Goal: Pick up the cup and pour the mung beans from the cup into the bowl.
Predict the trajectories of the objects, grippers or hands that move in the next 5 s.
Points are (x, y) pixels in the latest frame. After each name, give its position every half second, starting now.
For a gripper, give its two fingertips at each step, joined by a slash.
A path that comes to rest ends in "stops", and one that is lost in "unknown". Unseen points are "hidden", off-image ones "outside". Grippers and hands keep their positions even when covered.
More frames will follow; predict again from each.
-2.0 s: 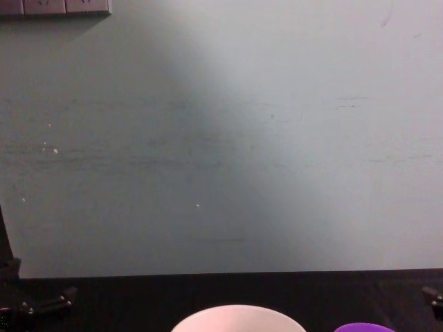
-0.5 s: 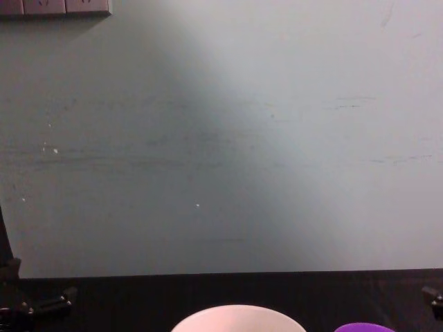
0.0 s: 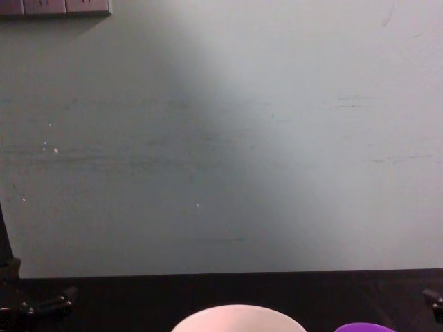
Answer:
purple plastic cup: (365, 329) (365, 329) (365, 329) (365, 329) (365, 329) (365, 329) (364, 328) (363, 328) (364, 317) (370, 292) (374, 273)
robot's right gripper: (428, 297)/outside outside outside outside outside outside outside outside outside (337, 330)/(374, 308) (336, 245)/(374, 227)

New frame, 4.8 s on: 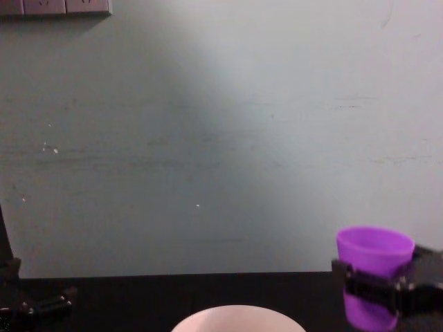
purple plastic cup: (374, 276) (374, 268) (373, 260) (373, 253) (373, 253) (373, 253) (373, 253) (373, 253) (373, 253) (373, 253) (350, 255)
robot's right gripper: (336, 265)/(374, 246) (337, 245)/(375, 227) (336, 246)/(374, 228) (336, 246)/(374, 228) (336, 246)/(374, 228) (336, 246)/(374, 228) (336, 246)/(374, 228) (336, 246)/(374, 228) (336, 246)/(374, 228) (336, 246)/(374, 228) (317, 254)/(351, 223)

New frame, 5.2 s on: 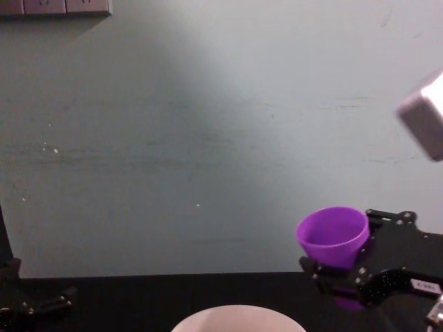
purple plastic cup: (339, 256) (303, 261) (282, 275) (273, 280) (269, 284) (266, 285) stops
robot's right gripper: (307, 266)/(338, 227) (282, 284)/(302, 232) (271, 302)/(278, 245) (266, 309)/(263, 251) (268, 310)/(259, 253) (266, 310)/(252, 254) (264, 311)/(246, 256) stops

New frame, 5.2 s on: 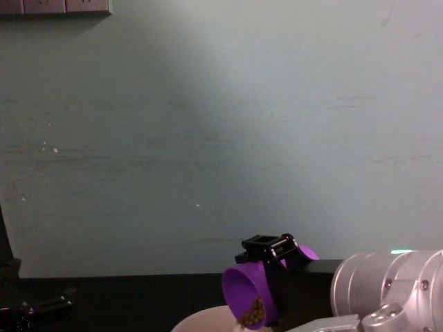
purple plastic cup: (264, 286) (262, 284) (261, 284) (261, 282) (262, 281) (261, 278) (259, 273) (264, 261) (300, 235) (333, 226) (349, 249)
robot's right gripper: (266, 311)/(245, 257) (265, 309)/(243, 256) (265, 310)/(241, 257) (265, 308)/(240, 257) (266, 304)/(239, 254) (271, 301)/(236, 258) (268, 292)/(225, 258) (269, 282)/(235, 237) (297, 260)/(291, 203) (310, 248)/(328, 196) (333, 256)/(369, 226)

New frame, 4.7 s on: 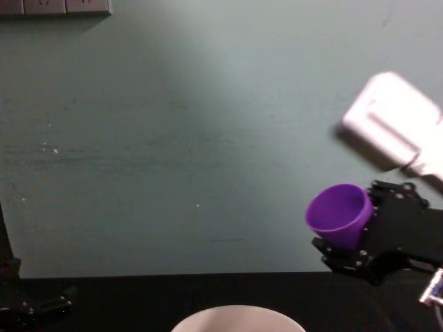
purple plastic cup: (345, 226) (353, 264) (354, 290) (351, 308) (345, 315) stops
robot's right gripper: (323, 244)/(351, 200) (329, 266)/(365, 241) (322, 288)/(356, 273) (319, 300)/(352, 286) (314, 310)/(346, 295) (308, 309)/(350, 290) (312, 254)/(357, 235) (382, 221)/(438, 203) (414, 292)/outside (415, 304)/outside (415, 304)/outside

